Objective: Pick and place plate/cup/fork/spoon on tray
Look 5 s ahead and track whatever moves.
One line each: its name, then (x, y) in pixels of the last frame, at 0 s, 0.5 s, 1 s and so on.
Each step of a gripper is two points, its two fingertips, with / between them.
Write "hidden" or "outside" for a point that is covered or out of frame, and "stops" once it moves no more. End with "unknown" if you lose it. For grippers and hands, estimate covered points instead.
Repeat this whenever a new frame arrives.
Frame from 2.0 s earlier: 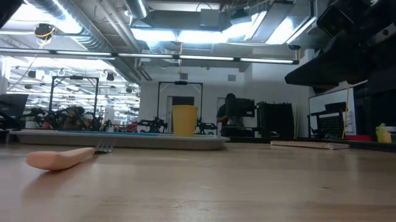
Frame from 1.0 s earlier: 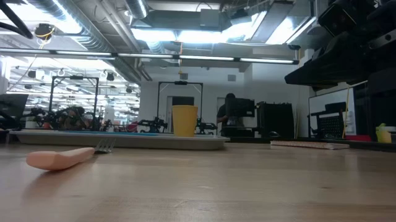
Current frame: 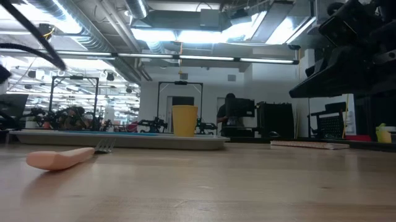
fork with orange handle: (73, 155) (73, 155) (73, 155) (76, 156) (91, 156) (102, 156) (106, 156) stops
metal spoon: hidden hidden (22, 150) (30, 152) (60, 159) (81, 158) (90, 158) stops
robot's left gripper: outside outside (39, 147)/(39, 147) (31, 148)/(31, 148) (85, 147)/(85, 147) (133, 139)/(133, 139) (140, 56)/(140, 56) (69, 89)/(69, 89) (68, 81)/(68, 81) (62, 89)/(62, 89) (63, 53)/(63, 53)
robot's right gripper: (280, 93)/(278, 93) (280, 93)/(278, 94) (281, 95)/(279, 95) (281, 96)/(279, 96) (284, 102)/(282, 102) (284, 102)/(282, 102) (281, 101)/(280, 101) (260, 67)/(262, 69) (219, 19)/(220, 21) (149, 3)/(151, 6) (145, 44)/(149, 46)

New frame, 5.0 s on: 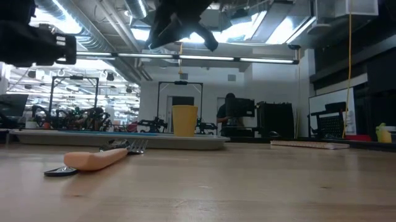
fork with orange handle: (106, 156) (106, 156) (106, 156) (106, 156) (106, 156) (143, 157) (215, 154) (238, 153) stops
metal spoon: (90, 158) (90, 158) (90, 158) (90, 158) (90, 158) (127, 158) (197, 155) (222, 154) stops
robot's left gripper: (63, 53)/(63, 53) (96, 40)/(96, 40) (107, 53)/(107, 53) (109, 51)/(109, 51) (109, 51)/(109, 51) (109, 52)/(109, 52) (108, 55)/(108, 55) (108, 55)/(108, 55) (110, 58)/(110, 58) stops
robot's right gripper: (145, 44)/(149, 46) (123, 64)/(127, 67) (104, 38)/(109, 41) (91, 93)/(97, 97) (81, 140)/(88, 143) (120, 150)/(126, 152) (163, 150)/(169, 150) (191, 115)/(196, 114) (169, 116)/(175, 116) (211, 76)/(225, 76) (248, 64)/(255, 62)

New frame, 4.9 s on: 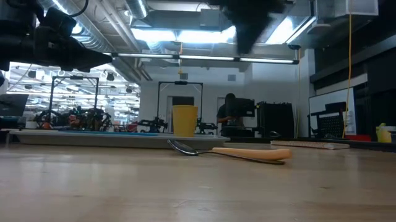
fork with orange handle: (240, 152) (240, 152) (240, 152) (240, 152) (240, 152) (242, 152) (246, 152) (251, 151) (265, 119) (218, 105) (195, 128)
robot's right gripper: (231, 54)/(239, 52) (231, 100)/(241, 104) (193, 86)/(203, 98) (166, 31)/(173, 44) (201, 114)/(207, 117) (210, 137)/(216, 137) (224, 152)/(230, 151) (237, 156)/(239, 155) (253, 122)/(254, 122) (204, 102)/(208, 103) (191, 124)/(195, 126)

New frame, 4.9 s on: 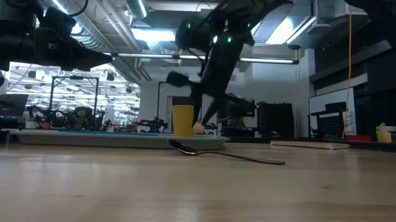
metal spoon: (224, 154) (224, 154) (224, 154) (224, 154) (224, 154) (208, 143) (168, 117) (129, 91) (165, 122) (178, 136) hidden
robot's right gripper: (191, 119)/(194, 121) (193, 135)/(201, 138) (179, 112)/(187, 115) (160, 95)/(171, 101) (196, 134)/(204, 133) (210, 161)/(218, 158) (212, 165)/(212, 165) (124, 86)/(124, 86) (163, 112)/(163, 112) (173, 130)/(175, 131) (175, 131)/(177, 132)

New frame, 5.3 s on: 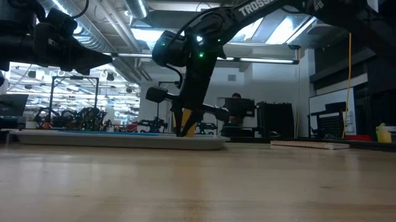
robot's right gripper: (175, 131)/(177, 132) (180, 131)/(182, 131) (178, 130)/(183, 132) (177, 123)/(183, 124) (179, 129)/(185, 129) (180, 134)/(186, 134) (186, 134)/(192, 134) (163, 77)/(169, 78) (130, 64)/(136, 66) (128, 89)/(135, 90) (149, 130)/(155, 133)

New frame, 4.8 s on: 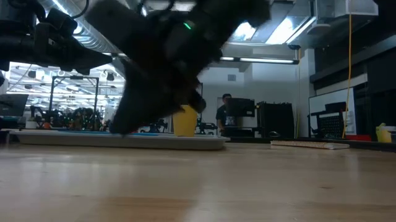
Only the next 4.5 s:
robot's left gripper: (110, 58)/(110, 58) (110, 58)/(110, 58) (110, 58)/(110, 58) (110, 58)/(110, 58) (110, 58)/(110, 58) (110, 58)/(110, 58) (110, 58)/(110, 58) (106, 46)/(106, 46) (97, 36)/(97, 36) (97, 36)/(97, 36)
robot's right gripper: (115, 124)/(122, 126) (235, 86)/(236, 91) (319, 67)/(312, 72) (328, 45)/(321, 49) (327, 43)/(321, 47) (317, 50)/(312, 53) (307, 61)/(303, 64) stops

